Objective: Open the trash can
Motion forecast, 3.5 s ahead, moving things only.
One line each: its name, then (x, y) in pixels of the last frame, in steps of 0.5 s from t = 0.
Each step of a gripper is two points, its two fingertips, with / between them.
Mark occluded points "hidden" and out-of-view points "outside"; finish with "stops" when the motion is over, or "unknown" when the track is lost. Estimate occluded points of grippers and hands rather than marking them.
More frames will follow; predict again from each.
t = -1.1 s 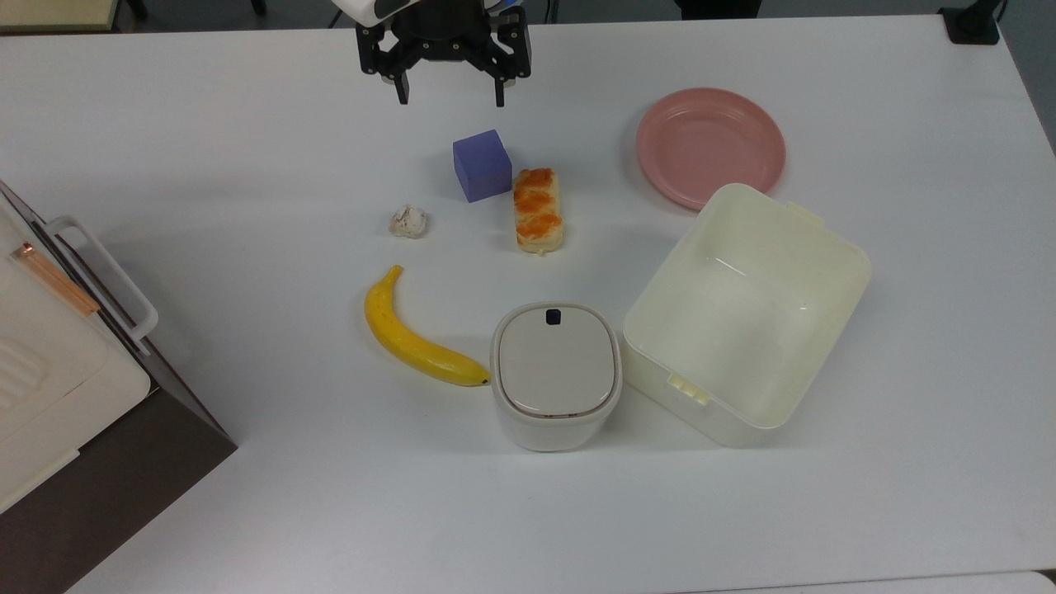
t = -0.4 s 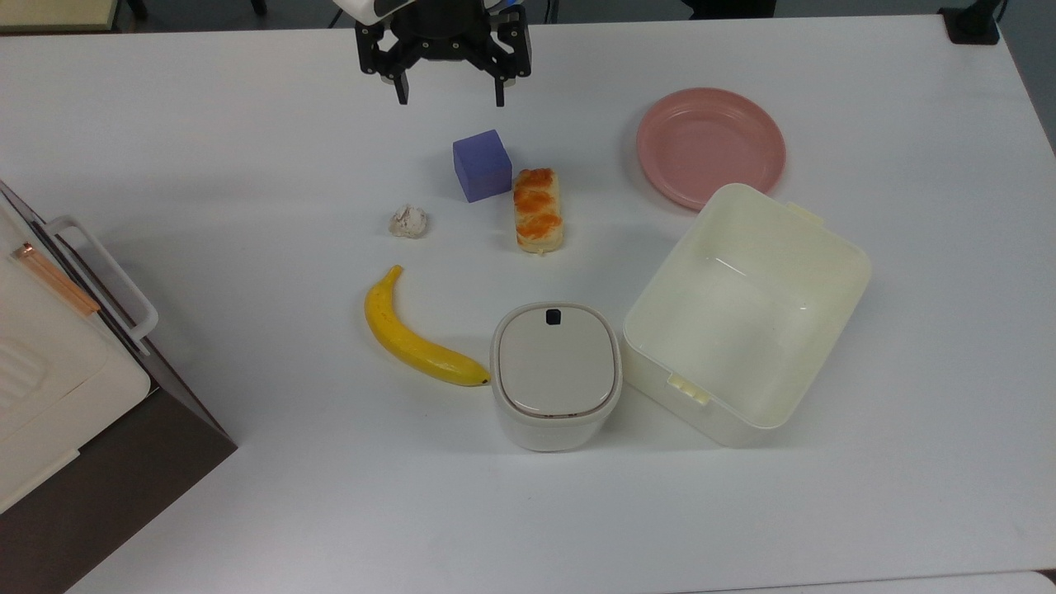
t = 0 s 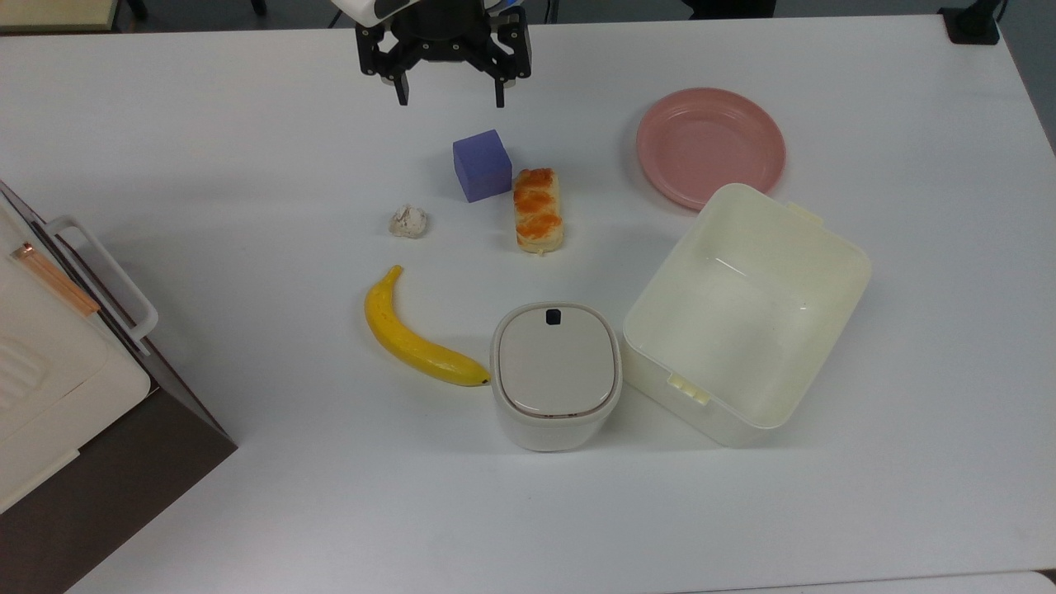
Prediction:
gripper: (410, 102)/(497, 104) (416, 107)/(495, 108) (450, 198)/(479, 198) (522, 323)/(538, 322) (551, 344)/(556, 344) (549, 351)/(553, 351) (542, 342)/(551, 341) (455, 185)/(533, 189)

